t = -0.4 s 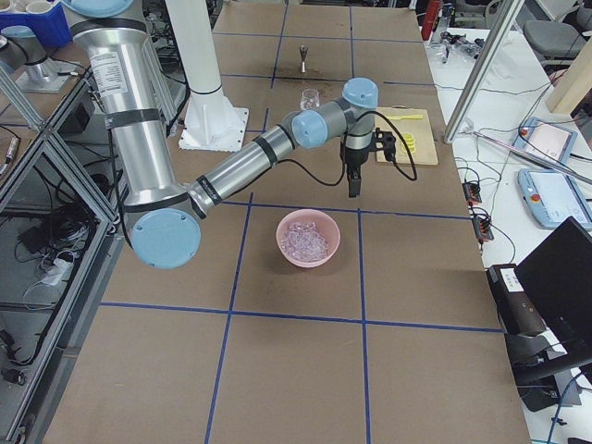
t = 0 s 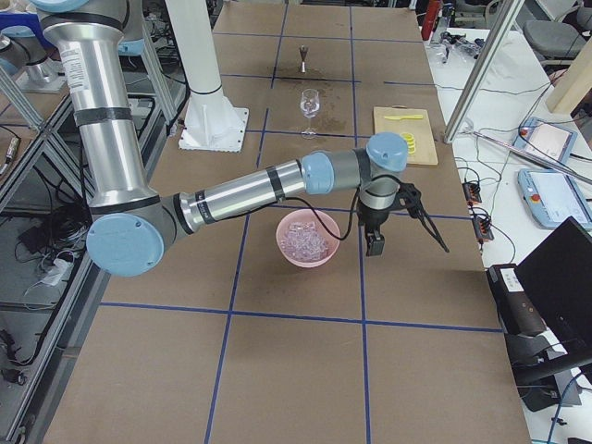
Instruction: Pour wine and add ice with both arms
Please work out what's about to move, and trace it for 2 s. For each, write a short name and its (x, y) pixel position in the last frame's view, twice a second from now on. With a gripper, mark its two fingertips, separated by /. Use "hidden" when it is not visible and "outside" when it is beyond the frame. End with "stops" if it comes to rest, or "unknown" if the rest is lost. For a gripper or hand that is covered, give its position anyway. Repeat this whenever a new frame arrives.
robot's right gripper: (361, 239)/(370, 267) (350, 269)/(358, 301) (347, 271)/(354, 303) (347, 267)/(354, 299) (347, 266)/(355, 298)

